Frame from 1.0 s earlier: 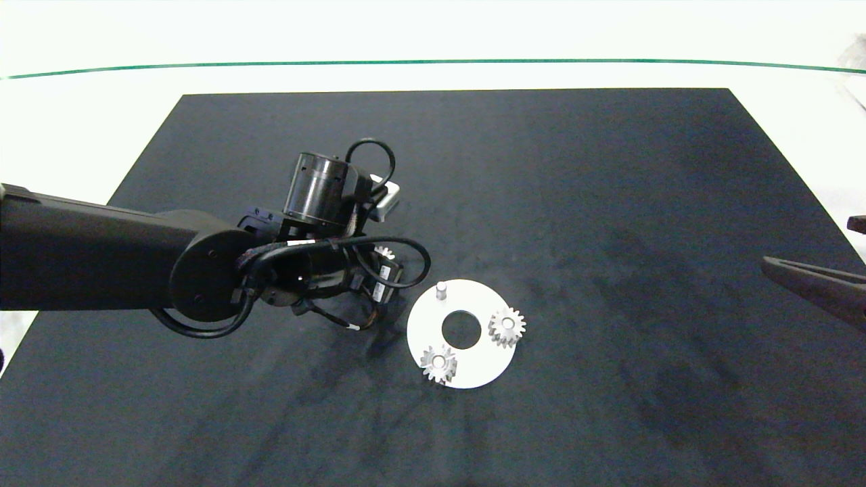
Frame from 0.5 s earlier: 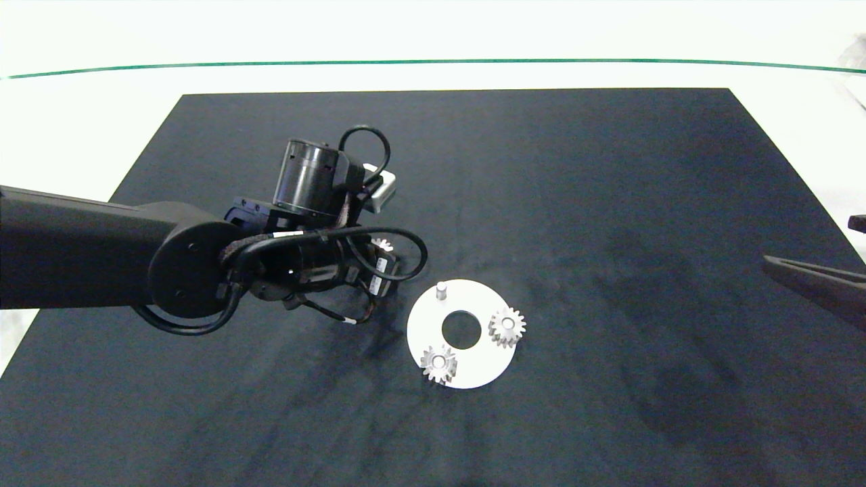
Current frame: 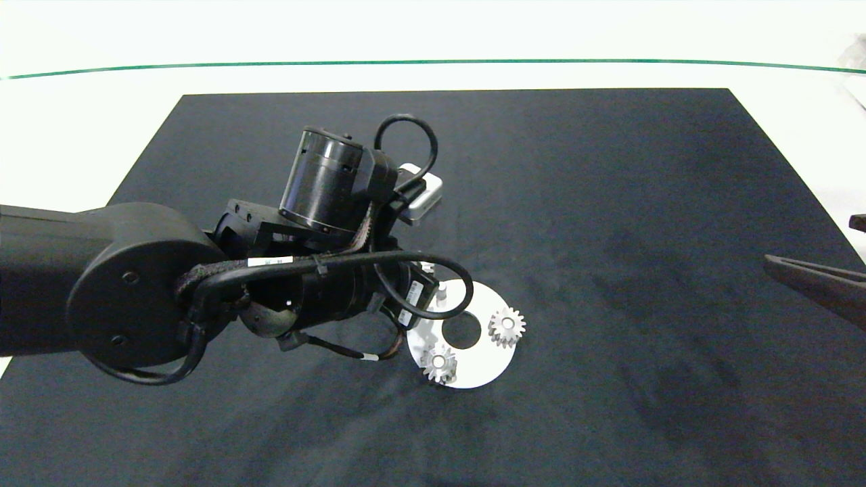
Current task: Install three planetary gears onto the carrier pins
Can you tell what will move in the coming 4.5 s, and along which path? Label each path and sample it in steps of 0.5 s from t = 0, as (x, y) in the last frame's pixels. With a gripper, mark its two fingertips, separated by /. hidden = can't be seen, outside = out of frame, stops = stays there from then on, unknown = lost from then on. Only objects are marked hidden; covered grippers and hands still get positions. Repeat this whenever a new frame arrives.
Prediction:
silver planetary gear: (421, 273) (433, 277) (438, 280) (439, 281) (440, 281) (441, 281) (441, 282) (438, 285) stops
robot's left gripper: (404, 262)/(413, 267) (433, 275)/(442, 282) (430, 271)/(438, 278) (432, 274)/(440, 281) (434, 277)/(441, 284) (433, 274)/(440, 281) (434, 272)/(442, 278) (430, 278)/(437, 285) (407, 258)/(462, 307) (406, 255)/(462, 304)

